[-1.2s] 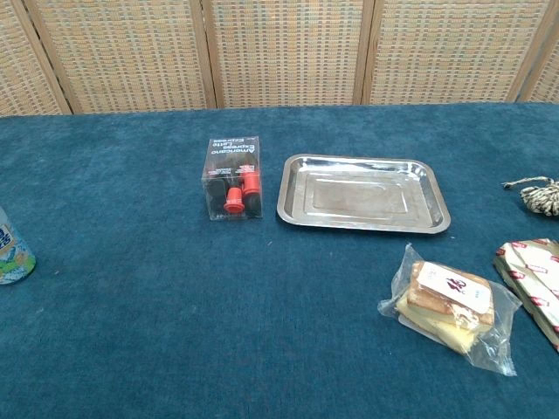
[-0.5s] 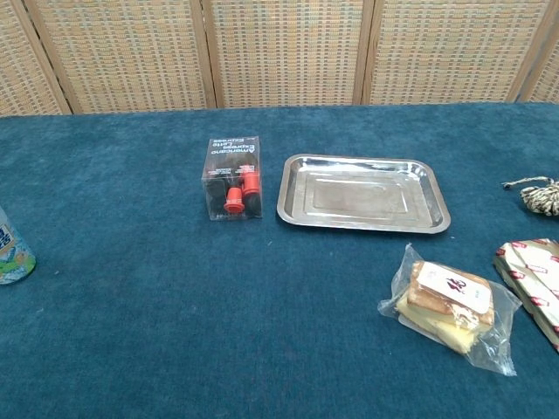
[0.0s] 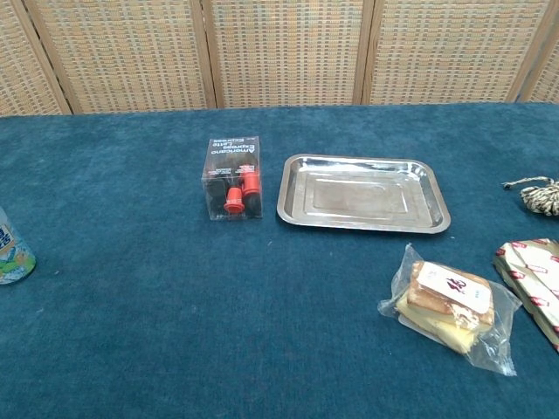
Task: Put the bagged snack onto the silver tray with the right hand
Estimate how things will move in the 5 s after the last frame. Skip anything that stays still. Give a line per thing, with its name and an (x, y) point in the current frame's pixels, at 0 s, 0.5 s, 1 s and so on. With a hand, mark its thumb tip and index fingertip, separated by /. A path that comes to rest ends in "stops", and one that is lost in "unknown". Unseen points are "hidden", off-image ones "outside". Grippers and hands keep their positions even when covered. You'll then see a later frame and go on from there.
bagged sandwich cake: (449, 307) (449, 307) (449, 307) (449, 307) (449, 307) (449, 307) (449, 308) (453, 309) (472, 318) (496, 331) (490, 319)
silver and black robot hand: outside outside (557, 292)/(515, 182) (557, 341)/(477, 230) (555, 397)/(419, 287) (520, 394)/(379, 300) (493, 377)/(361, 296) (484, 363)/(360, 289) (496, 365)/(392, 299) (502, 370)/(433, 325) (492, 359)/(424, 315)

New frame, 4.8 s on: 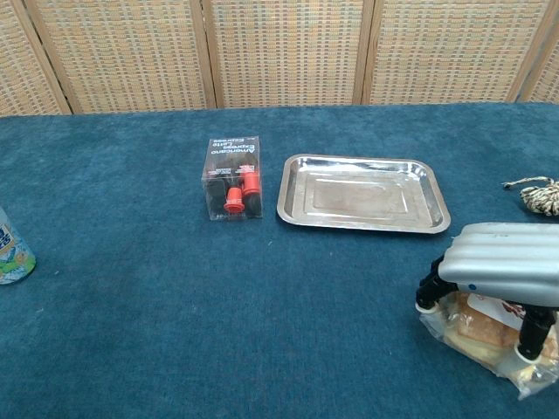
bagged sandwich cake: (495, 330) (479, 297) (460, 204) (440, 158) (410, 153) (388, 160) (381, 168) (372, 187) stops
silver and black robot hand: (500, 370)/(431, 326) (477, 336)/(411, 295) (451, 235)/(400, 198) (428, 185)/(385, 151) (398, 179)/(360, 146) (377, 183)/(339, 155) (372, 185)/(330, 156) (379, 179)/(317, 139) (403, 162)/(332, 107) (482, 133)/(399, 54) outside

